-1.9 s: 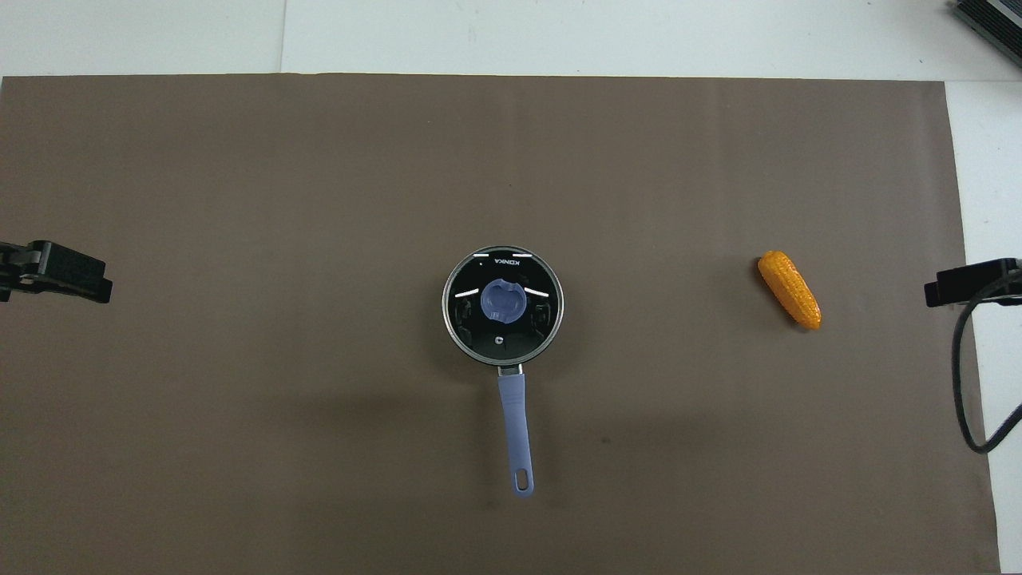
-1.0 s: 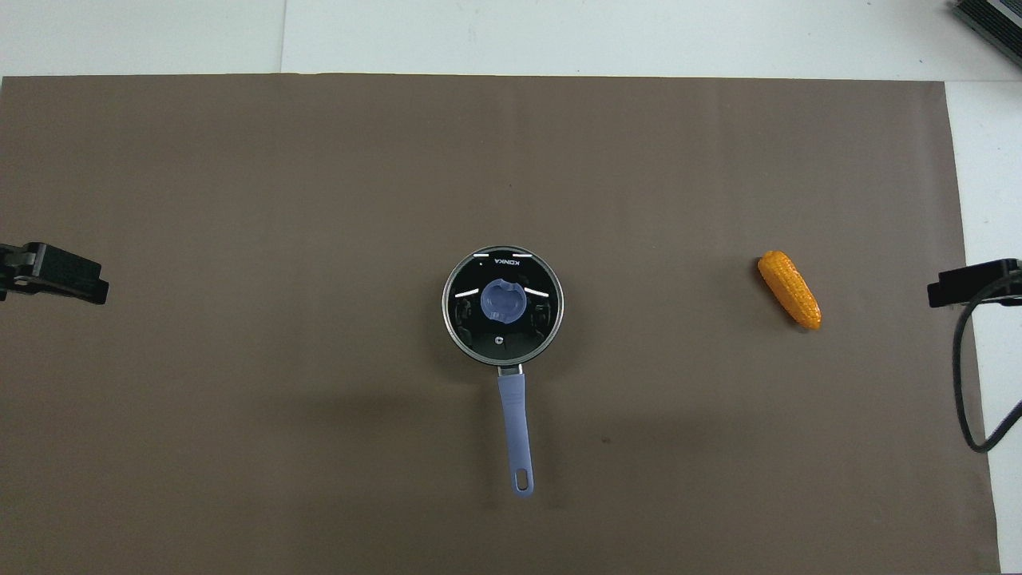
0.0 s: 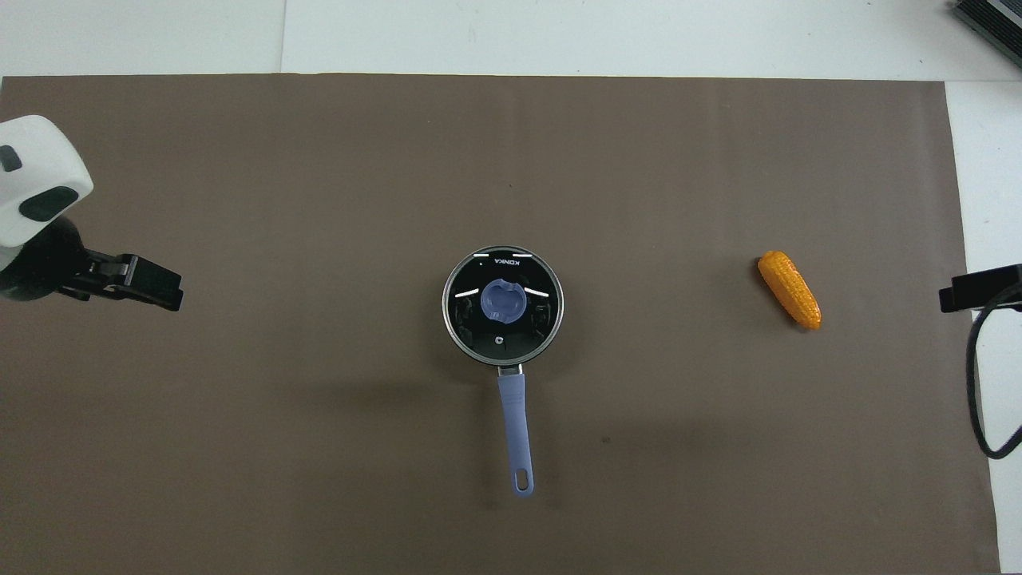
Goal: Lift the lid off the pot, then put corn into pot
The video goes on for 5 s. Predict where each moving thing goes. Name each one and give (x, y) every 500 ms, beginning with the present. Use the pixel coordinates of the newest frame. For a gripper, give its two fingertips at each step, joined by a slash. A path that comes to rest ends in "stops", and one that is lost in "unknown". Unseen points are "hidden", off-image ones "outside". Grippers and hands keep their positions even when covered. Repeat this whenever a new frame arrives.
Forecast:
glass lid with blue knob: (503, 305) (503, 305) (503, 305) (503, 305) (503, 305) (503, 305) (503, 305) (503, 305) (504, 303) (491, 294) (425, 264)
yellow corn cob: (789, 289) (789, 289) (789, 289) (789, 289) (789, 289) (790, 288) (793, 279) (801, 267) (823, 265) (861, 274) (833, 294)
robot's left gripper: (162, 298)/(75, 290) (247, 300)/(168, 289) (362, 296)/(288, 301) (465, 300)/(399, 319) (516, 294)/(454, 314) (527, 301)/(467, 320) (535, 299)/(475, 317) (534, 293)/(481, 309) (525, 293)/(484, 306) (518, 288)/(475, 301) (451, 248)/(404, 261)
robot's right gripper: outside/(950, 299) (982, 278)/(902, 292) (859, 263)/(804, 288) (817, 256)/(775, 289) (811, 257)/(770, 290) (799, 267)/(773, 288) (785, 269)/(768, 279) (802, 253)/(782, 260) (826, 250)/(804, 255) (896, 268)/(870, 273) (857, 282)/(829, 284)

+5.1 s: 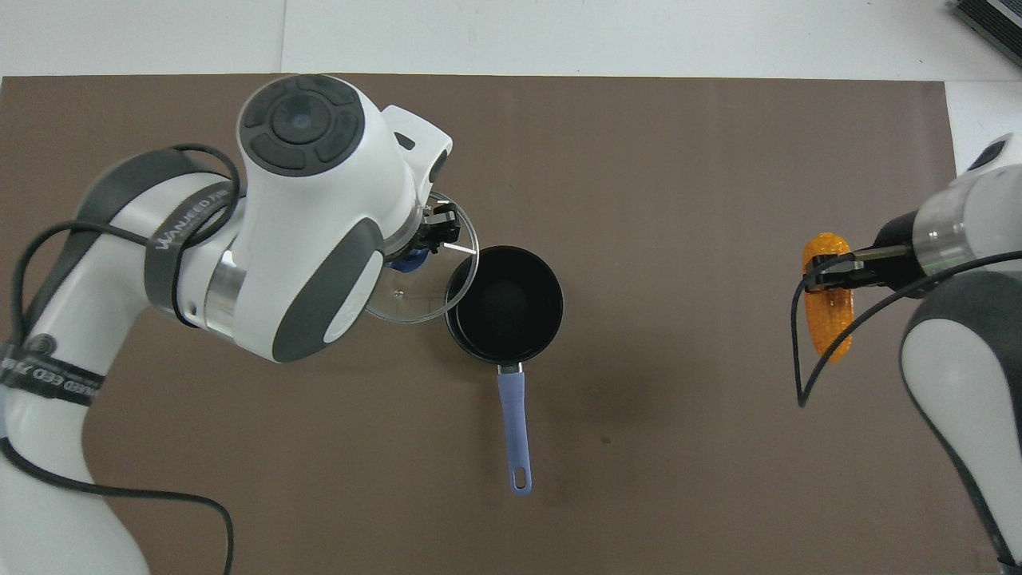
glass lid with blue knob: (415, 259) (352, 243) (269, 231) (209, 266) (192, 292) (182, 312) (177, 323) stops
yellow corn cob: (829, 297) (742, 295) (629, 298) (532, 304) (503, 307) (507, 308) (510, 308) (520, 310) stops
robot's left gripper: (432, 244)/(385, 256) (323, 216)/(274, 224) (223, 227)/(175, 231) (199, 272)/(154, 274) (193, 297)/(152, 297) (184, 318)/(140, 316) (186, 298)/(126, 298) (228, 266)/(164, 267) (205, 253)/(132, 252) (155, 251)/(73, 252) (119, 269)/(31, 271)
robot's right gripper: (837, 280)/(810, 282) (667, 288)/(641, 288) (573, 268)/(548, 268) (513, 290)/(489, 291) (514, 292)/(492, 293) (518, 297)/(496, 299) (530, 295)/(487, 298) (614, 247)/(549, 242) (772, 235)/(696, 230) (919, 250)/(836, 248) (1016, 279)/(928, 272)

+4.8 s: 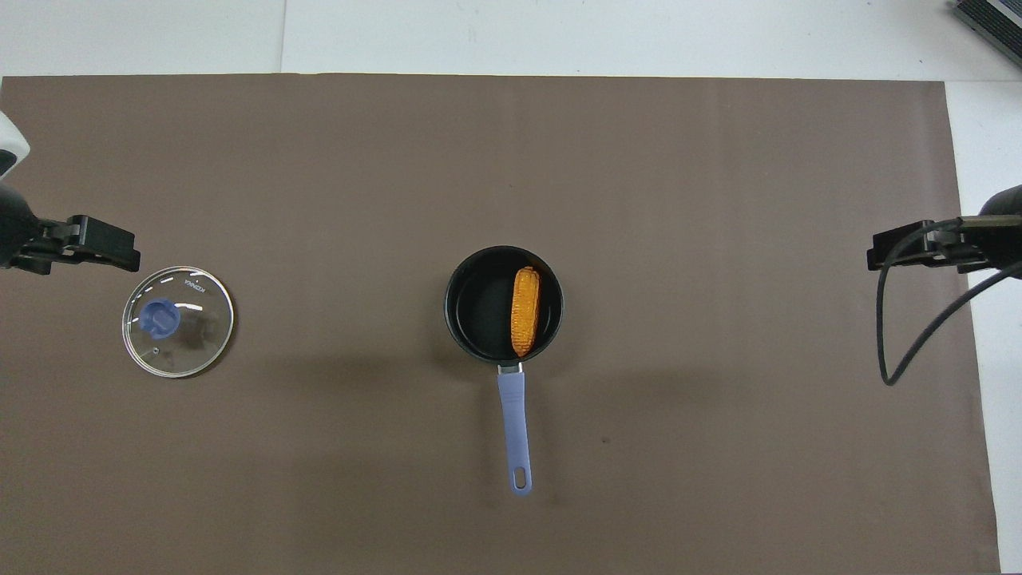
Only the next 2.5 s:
robot's left gripper: (128, 262)/(43, 265) (113, 279)/(23, 279) (106, 295)/(15, 294) (93, 295)/outside stops
robot's right gripper: (968, 266)/(884, 262) outside/(971, 290) outside/(935, 292) stops

